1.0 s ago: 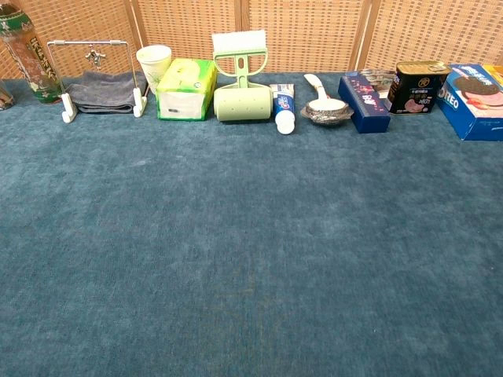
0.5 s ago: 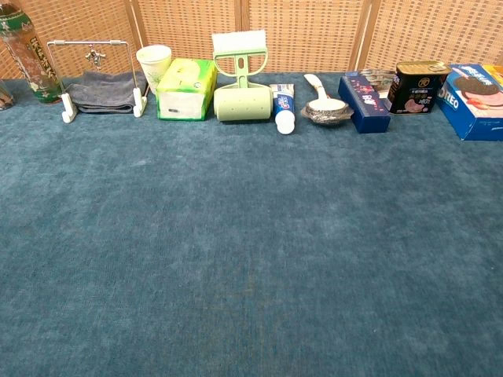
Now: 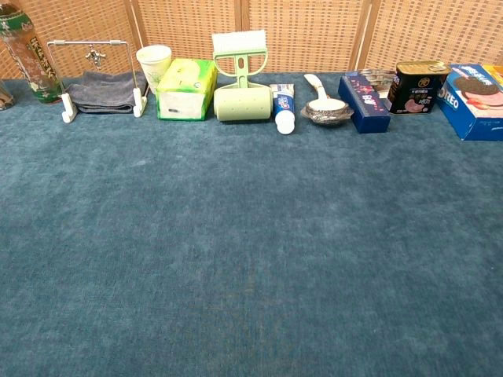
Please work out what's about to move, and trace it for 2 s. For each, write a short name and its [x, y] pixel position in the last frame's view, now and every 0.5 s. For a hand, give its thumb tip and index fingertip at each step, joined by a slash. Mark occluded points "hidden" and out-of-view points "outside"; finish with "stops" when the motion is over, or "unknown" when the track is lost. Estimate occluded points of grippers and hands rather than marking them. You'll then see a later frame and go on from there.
left robot hand: outside outside outside [81, 171]/[81, 165] [113, 181]/[114, 175]
right robot hand: outside outside outside [492, 163]/[501, 154] [486, 179]/[496, 170]

